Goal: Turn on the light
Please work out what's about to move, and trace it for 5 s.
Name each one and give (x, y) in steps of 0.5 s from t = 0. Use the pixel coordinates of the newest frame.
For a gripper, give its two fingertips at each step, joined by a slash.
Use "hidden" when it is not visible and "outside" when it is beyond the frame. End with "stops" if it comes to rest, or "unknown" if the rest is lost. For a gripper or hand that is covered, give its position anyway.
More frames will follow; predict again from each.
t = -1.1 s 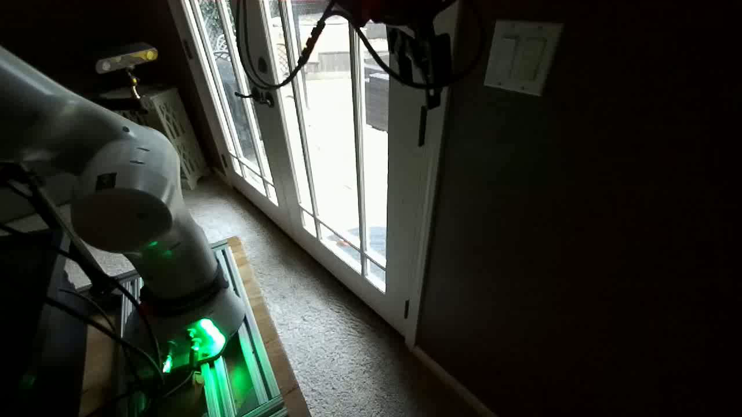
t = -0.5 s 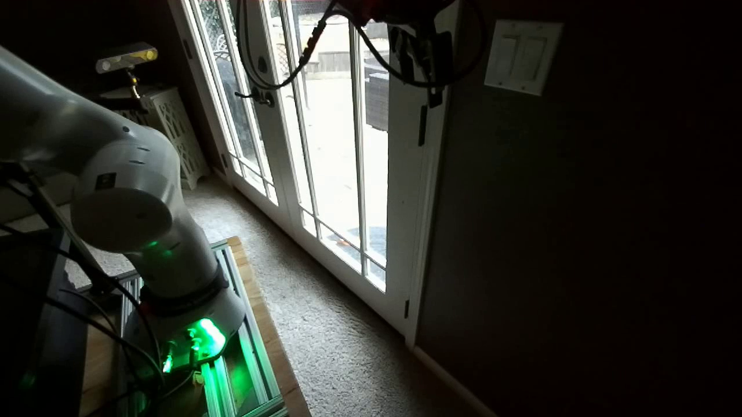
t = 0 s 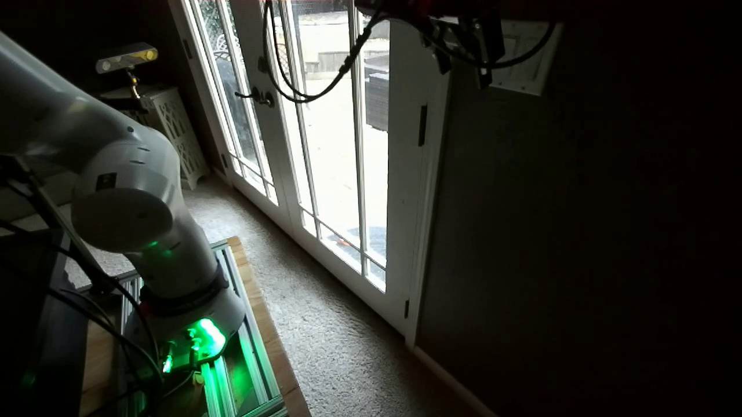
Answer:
black robot gripper: (445, 71)/(483, 86) (495, 76)/(516, 80) (523, 67)/(527, 68) (532, 54)/(536, 54) (523, 57)/(528, 57) (517, 61)/(522, 62) (515, 66)/(520, 66) (514, 70)/(518, 70) (515, 72)/(520, 72) (517, 74)/(522, 74) (519, 75)/(525, 76)

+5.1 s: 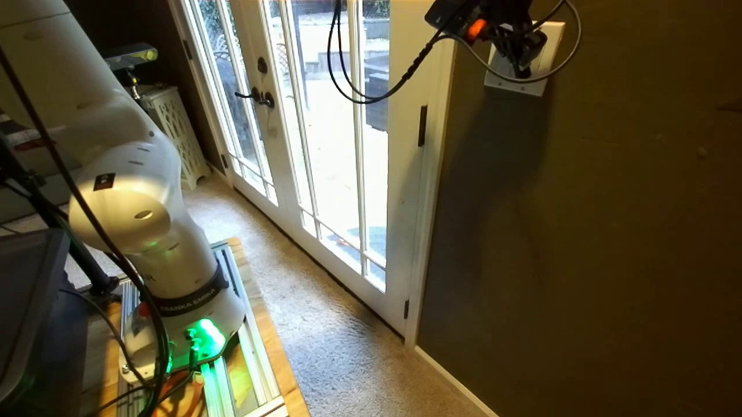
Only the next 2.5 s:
black robot gripper: (519, 75)/(525, 76) (503, 72)/(509, 72) (486, 69)/(493, 68) (435, 46)/(457, 49) (405, 36)/(439, 41) (397, 36)/(436, 41)

